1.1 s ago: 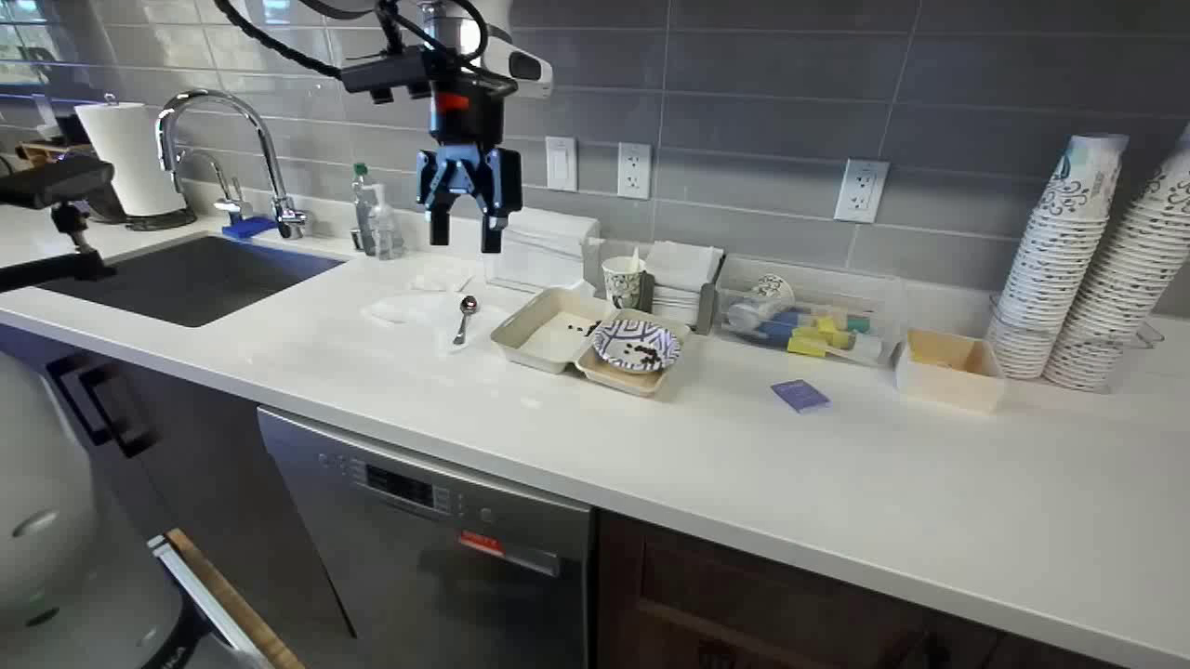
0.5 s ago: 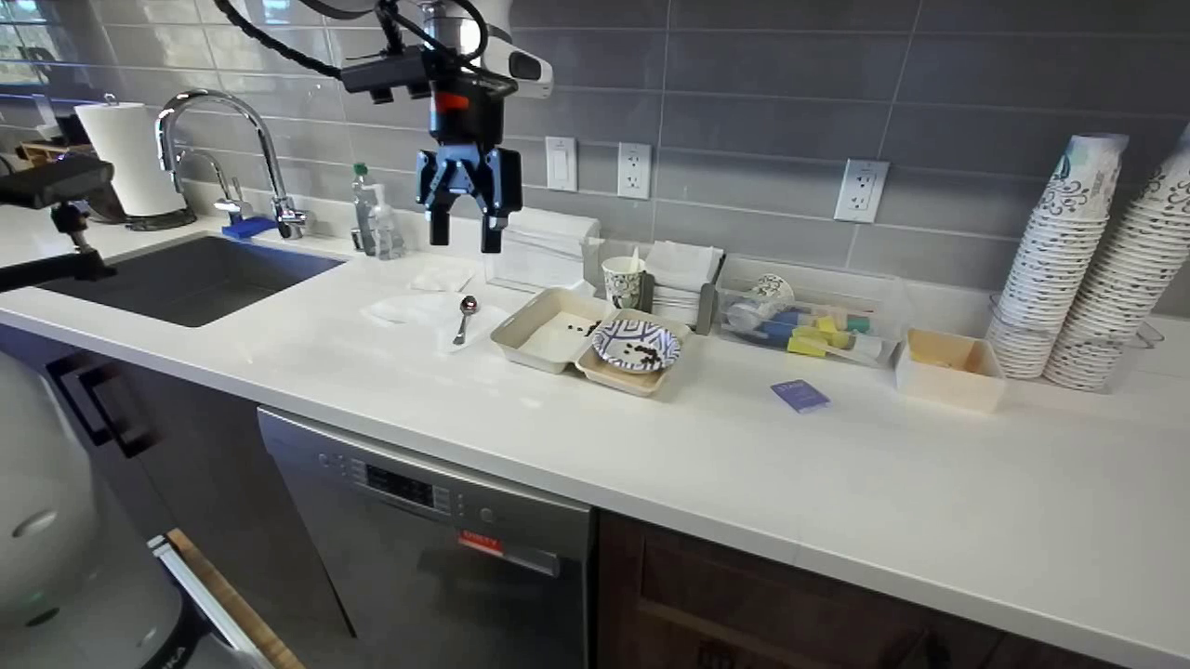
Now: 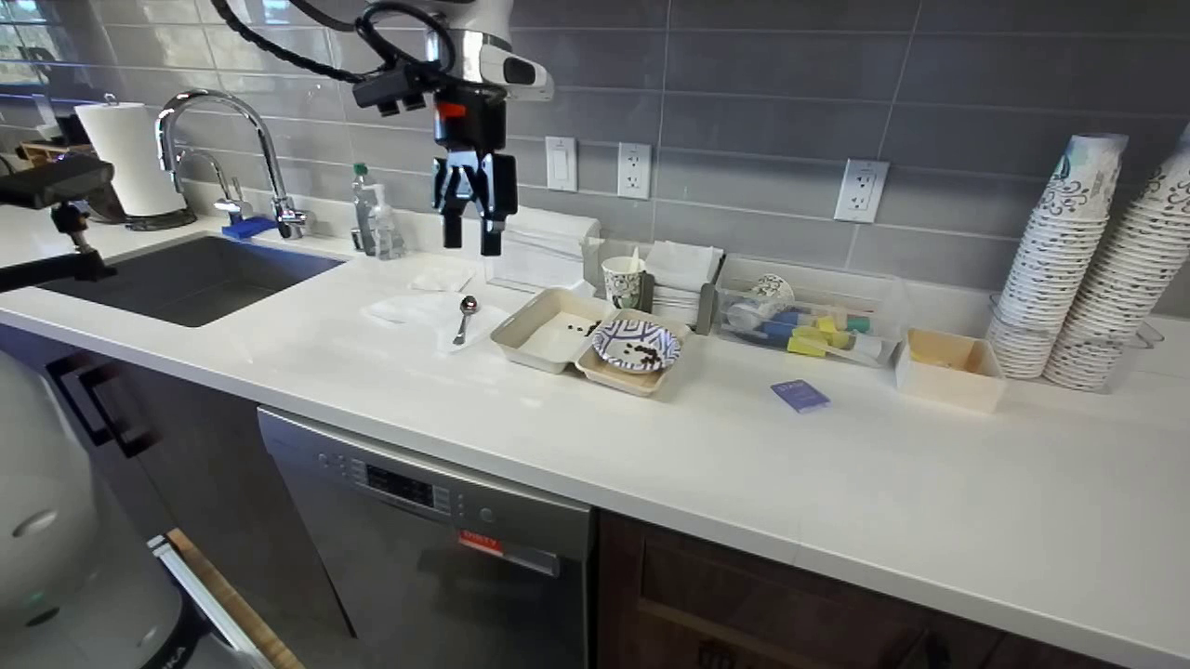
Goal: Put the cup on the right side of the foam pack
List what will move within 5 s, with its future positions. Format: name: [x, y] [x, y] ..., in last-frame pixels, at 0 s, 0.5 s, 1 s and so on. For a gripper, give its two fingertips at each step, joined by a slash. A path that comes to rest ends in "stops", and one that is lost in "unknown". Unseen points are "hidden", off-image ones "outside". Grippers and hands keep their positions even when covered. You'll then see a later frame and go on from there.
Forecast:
patterned paper cup: [623, 282] [623, 282] [623, 282] [623, 282] [623, 282] [623, 282] [623, 282] [624, 282] [627, 267] [623, 245] [650, 240]
gripper: [493, 255]/[456, 249] [519, 272]/[508, 260] [566, 270]/[569, 250] [593, 266]/[607, 244] [592, 269]/[608, 246] [593, 291]/[616, 269] [602, 287]/[619, 270] [619, 290]/[622, 286] [621, 266]/[622, 265] [614, 244]/[615, 243] [638, 226]/[639, 226]

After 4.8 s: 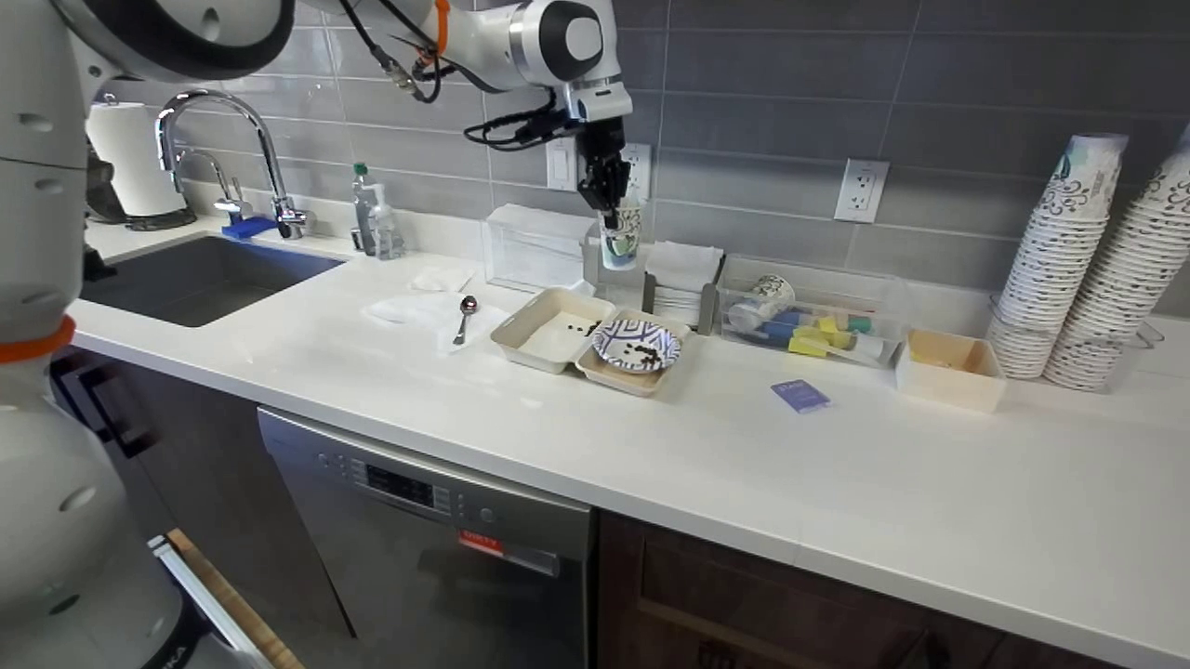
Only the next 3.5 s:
patterned paper cup: [619, 236] [692, 253] [742, 294] [744, 314] [743, 334] [738, 347] stops
gripper: [615, 229]/[615, 229] [688, 250]/[689, 249] [731, 281]/[732, 280] [730, 296]/[731, 295] [745, 338]/[745, 337] [736, 349]/[736, 347] [744, 333]/[744, 316] [721, 273]/[701, 253]

